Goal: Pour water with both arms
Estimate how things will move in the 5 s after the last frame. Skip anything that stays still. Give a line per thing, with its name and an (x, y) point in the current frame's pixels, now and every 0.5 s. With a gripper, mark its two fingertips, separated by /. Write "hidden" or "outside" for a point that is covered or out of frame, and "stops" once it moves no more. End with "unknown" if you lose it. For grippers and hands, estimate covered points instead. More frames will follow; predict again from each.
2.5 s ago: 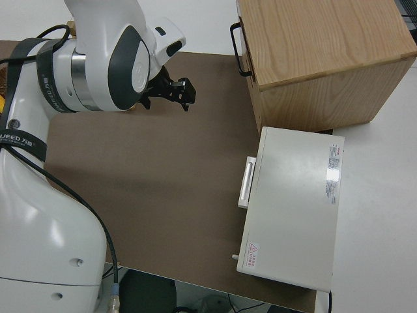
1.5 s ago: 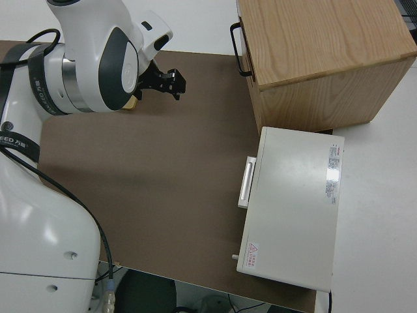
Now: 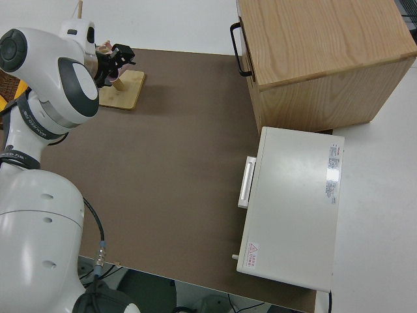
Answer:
robot's right gripper: (131, 62)/(110, 83) (125, 63)/(108, 85) (120, 59)/(104, 81) (123, 57)/(108, 78) (120, 54)/(106, 74) (123, 53)/(112, 69) (120, 55)/(111, 68) (120, 57)/(114, 66) (121, 58)/(115, 66) (119, 59)/(115, 64) (120, 59)/(118, 61)

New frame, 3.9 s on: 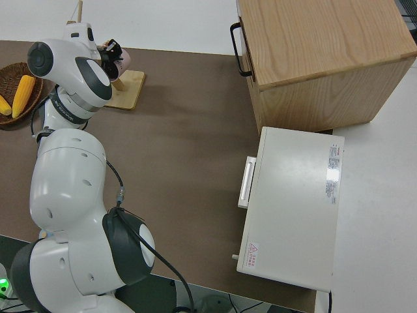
pink mug: (115, 63) (115, 63) (114, 63) (114, 63) (114, 63) (114, 63) (115, 63) (116, 63) (117, 62) (118, 62) (124, 62)
robot's right gripper: (121, 58)/(115, 65) (119, 59)/(114, 65) (120, 59)/(118, 61) (120, 59)/(118, 61) (120, 58)/(119, 59) (120, 58)/(119, 59) (120, 58)/(119, 59) (119, 55)/(119, 57) (122, 56)/(121, 57) (124, 58)/(123, 59) (128, 58)/(127, 59)

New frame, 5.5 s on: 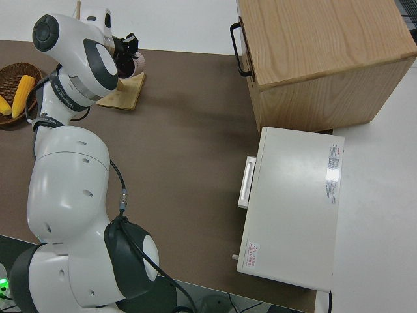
pink mug: (130, 63) (137, 71) (144, 80) (139, 88) (87, 97) (43, 104) (31, 111) (31, 120) (31, 129) (33, 135) (36, 139)
robot's right gripper: (136, 57)/(135, 58) (153, 58)/(151, 59) (166, 75)/(165, 76) (152, 97)/(150, 97) (97, 109)/(96, 108) (55, 114)/(53, 113) (36, 124)/(35, 123) (31, 138)/(29, 137) (37, 148)/(36, 147) (39, 150)/(38, 150) (43, 153)/(42, 152)

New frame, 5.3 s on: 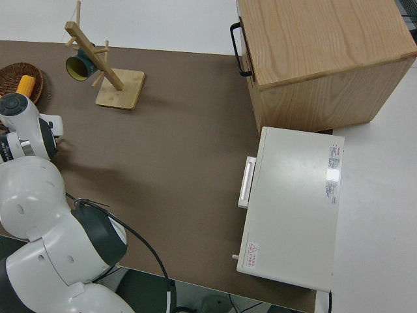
robot's left gripper: outside outside outside outside outside outside outside outside (0, 167)/outside (2, 170)/outside (7, 172)/outside
robot's right gripper: (45, 152)/(44, 151) (52, 154)/(41, 146) (55, 156)/(34, 141) (50, 149)/(28, 136) (69, 133)/(45, 127) (119, 102)/(91, 105) (175, 104)/(145, 107) (201, 105)/(169, 104) (199, 105)/(168, 103) (193, 91)/(160, 91) (194, 90)/(161, 89)

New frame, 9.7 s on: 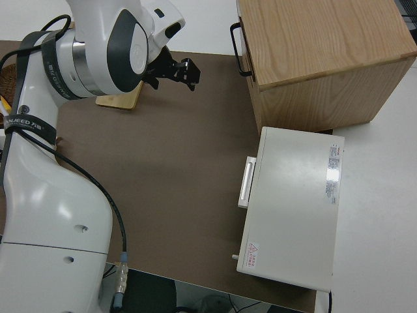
robot's left gripper: (10, 168)/outside (3, 163)/outside outside outside outside outside outside outside outside outside outside

